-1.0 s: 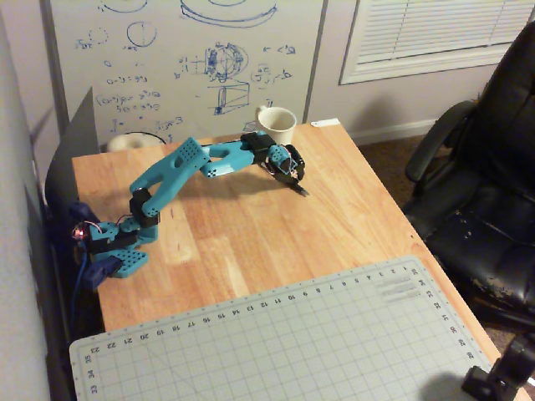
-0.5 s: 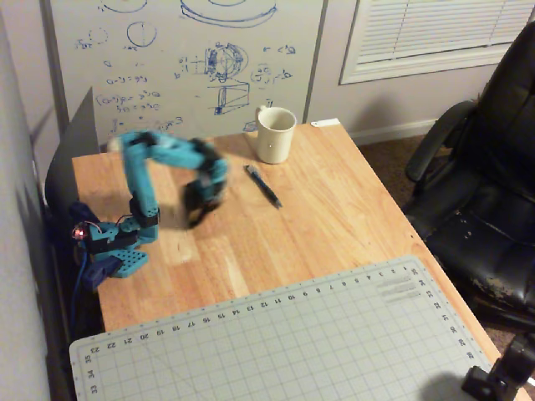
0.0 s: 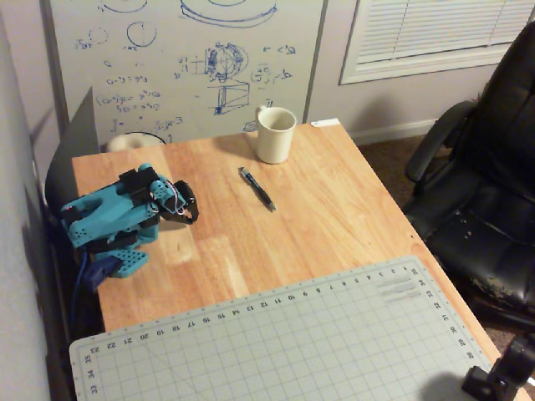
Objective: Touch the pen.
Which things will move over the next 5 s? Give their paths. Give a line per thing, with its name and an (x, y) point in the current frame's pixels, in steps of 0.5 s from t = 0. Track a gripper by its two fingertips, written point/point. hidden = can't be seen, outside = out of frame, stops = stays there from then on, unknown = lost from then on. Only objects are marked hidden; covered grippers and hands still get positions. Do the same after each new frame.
gripper: (191, 223)/(193, 222) (191, 222)/(194, 221) (191, 222)/(194, 221) (191, 222)/(194, 221) (198, 210)/(201, 209) (211, 189)/(214, 188) (224, 168)/(227, 166) (238, 164)/(241, 163) (252, 170)/(254, 169) (257, 177)/(259, 176) (260, 184)/(263, 184)

